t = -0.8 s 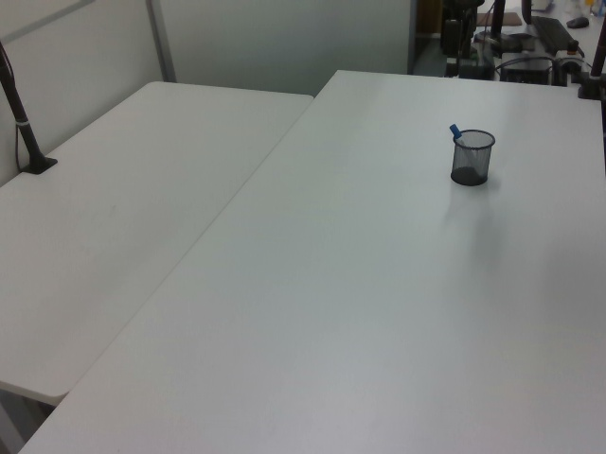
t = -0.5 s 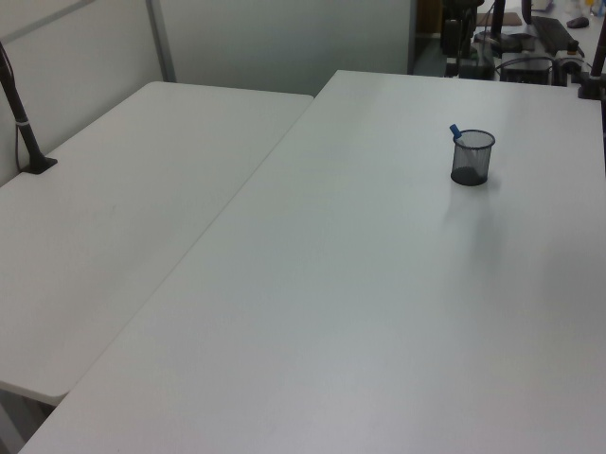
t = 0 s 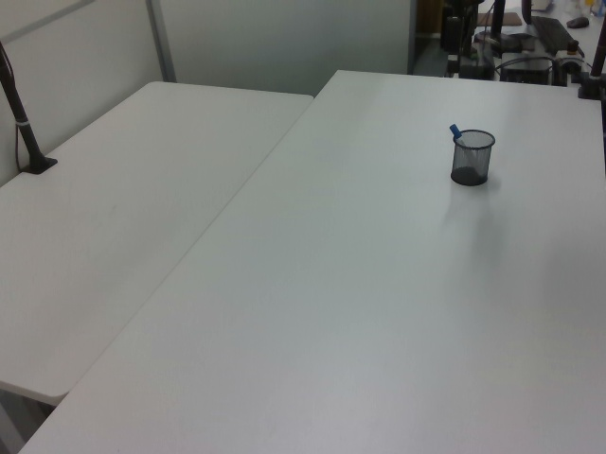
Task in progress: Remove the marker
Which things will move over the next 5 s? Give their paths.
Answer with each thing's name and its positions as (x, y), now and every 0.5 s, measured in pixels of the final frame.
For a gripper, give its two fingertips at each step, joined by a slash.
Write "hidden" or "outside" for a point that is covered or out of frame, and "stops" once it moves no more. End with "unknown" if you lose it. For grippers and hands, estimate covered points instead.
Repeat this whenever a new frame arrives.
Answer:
white marker with blue cap: (467, 152) (467, 152) (467, 152) (467, 152) (467, 152) (467, 152) (467, 152) (460, 123) (453, 105) (448, 182) (452, 229)
gripper: (464, 56)/(454, 72) (464, 57)/(453, 73) (465, 69)/(459, 84) (467, 96)/(464, 110) (462, 114)/(461, 124) (460, 126)/(459, 133) (457, 131)/(457, 134) (454, 109)/(454, 112) (444, 61)/(443, 64) (430, 162)/(430, 165) (432, 217)/(432, 221)

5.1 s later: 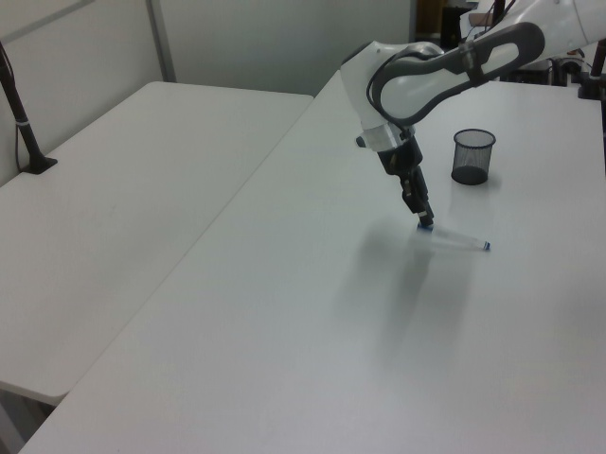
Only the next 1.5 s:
gripper: (430, 221)/(429, 226) (415, 192)/(412, 212) (446, 65)/(434, 80) (459, 59)/(445, 76)

